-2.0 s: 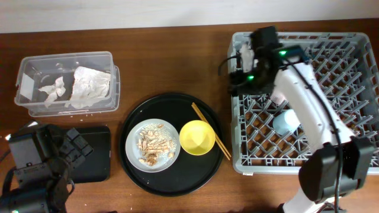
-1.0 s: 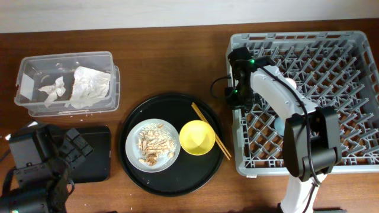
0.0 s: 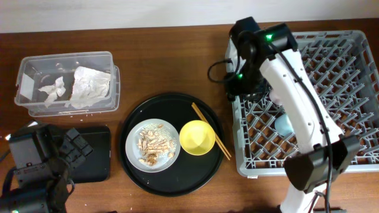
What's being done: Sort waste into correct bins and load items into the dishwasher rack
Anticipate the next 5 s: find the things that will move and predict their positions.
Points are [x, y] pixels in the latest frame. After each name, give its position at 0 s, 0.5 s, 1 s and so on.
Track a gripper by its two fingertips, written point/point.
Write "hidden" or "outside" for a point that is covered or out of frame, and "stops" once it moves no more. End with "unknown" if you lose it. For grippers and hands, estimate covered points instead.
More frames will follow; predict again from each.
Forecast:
yellow bowl: [197, 137] [197, 137] [197, 137] [198, 138] [199, 131] [268, 105] [307, 84] [307, 79] [314, 81] [319, 88] [318, 91]
robot's right gripper: [228, 102]/[245, 99] [172, 131]/[195, 121] [175, 127]/[187, 131] [181, 134]/[186, 136] [176, 130]/[176, 130] [272, 93]/[273, 93] [283, 75]/[283, 75] [313, 66]/[312, 66] [319, 74]/[319, 75] [323, 84]/[323, 94] [341, 87]/[344, 102]

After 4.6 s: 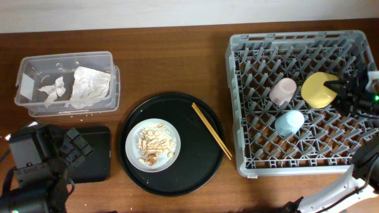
white plate: [153, 146] [153, 146] [153, 146] [153, 146] [153, 146] [153, 146] [153, 146] [153, 146] [155, 149] [158, 153] [159, 156]
wooden chopstick: [213, 130] [213, 130] [213, 130] [213, 130] [213, 130] [213, 130] [213, 130] [213, 130] [214, 132] [231, 112] [251, 89]
wooden chopstick: [211, 133] [211, 133] [211, 133] [211, 133] [211, 133] [211, 133] [211, 133] [211, 133] [207, 137] [201, 139] [195, 139]
food scraps: [156, 145] [156, 145] [156, 145] [156, 145] [156, 145] [156, 145] [156, 145] [156, 145] [157, 148] [159, 152] [160, 156]
robot's right gripper: [326, 84]/[325, 96] [344, 84]/[349, 100] [321, 75]/[321, 75] [325, 84]/[325, 84] [332, 98]/[332, 99] [221, 109]/[243, 101] [193, 125]/[209, 117] [199, 130]/[208, 125] [200, 131]/[208, 126] [197, 116]/[197, 116] [252, 64]/[255, 64]

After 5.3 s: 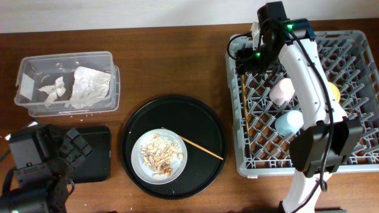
wooden chopstick: [192, 143] [192, 143] [192, 143] [192, 142] [226, 95] [249, 66] [245, 75] [245, 79] [244, 84] [244, 86] [243, 89]
robot's right gripper: [237, 71]/[260, 70] [207, 129]/[218, 120] [191, 156]/[199, 148] [198, 153]/[203, 147] [199, 124]/[199, 124] [253, 74]/[254, 74] [244, 90]/[253, 90] [249, 89]/[267, 89] [254, 95]/[257, 95] [250, 99]/[256, 99] [305, 97]/[343, 110]

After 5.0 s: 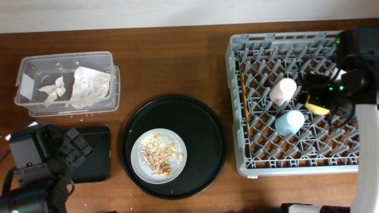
white plate: [159, 156] [159, 156] [159, 156] [159, 156] [159, 156] [158, 156] [150, 151] [126, 140] [107, 140] [87, 141] [74, 140]
food scraps: [160, 156] [160, 156] [160, 156] [160, 156] [160, 156] [160, 155] [152, 151] [128, 141] [106, 146] [84, 152] [74, 158]
robot's left gripper: [46, 164]/[78, 138] [47, 164]/[79, 137] [102, 153]/[126, 134] [171, 152]/[202, 154] [177, 144]/[192, 143] [181, 146]/[188, 145] [181, 147]/[181, 147] [146, 124]/[146, 124] [105, 113]/[105, 113] [87, 113]/[87, 113] [72, 119]/[72, 119]
robot's right gripper: [305, 97]/[343, 110] [309, 105]/[345, 119] stops

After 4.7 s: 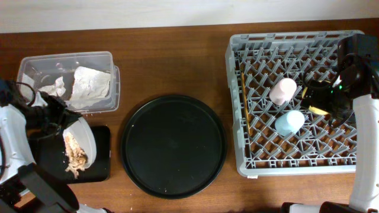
white plate: [79, 141] [70, 140] [67, 138] [66, 137] [105, 137] [150, 137] [171, 143] [176, 149] [176, 149] [176, 149] [183, 141]
food scraps: [75, 154] [73, 160] stops
robot's left gripper: [82, 115]/[82, 115] [60, 121]/[60, 121] [45, 124]/[45, 124] [46, 125]/[46, 125] [88, 123]/[88, 123] [163, 126]/[163, 126] [192, 145]/[208, 145] [77, 140]/[105, 119] [65, 155]/[92, 127] stops
robot's right gripper: [309, 105]/[345, 119] [309, 105]/[345, 119] [309, 105]/[345, 119] [309, 105]/[345, 119] [309, 105]/[345, 119] [309, 105]/[345, 119] [309, 105]/[345, 119] [309, 105]/[345, 119] [265, 91]/[292, 106] [189, 138]/[208, 135] [201, 144]/[205, 143]

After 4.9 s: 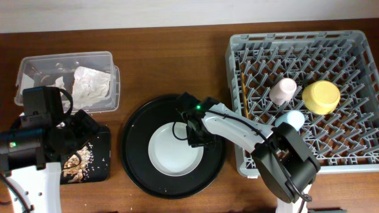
white plate: [176, 149] [212, 106] [256, 59] [251, 58] stops
robot's right gripper: [198, 144]/[208, 142] [208, 143]/[208, 143] [286, 67]/[286, 67] [279, 64]/[280, 64] [268, 72]/[297, 79] [279, 148]/[314, 160] [267, 142]/[299, 151] [250, 135]/[277, 125] [263, 131]/[294, 125] [276, 127]/[307, 128] [278, 127]/[309, 129]

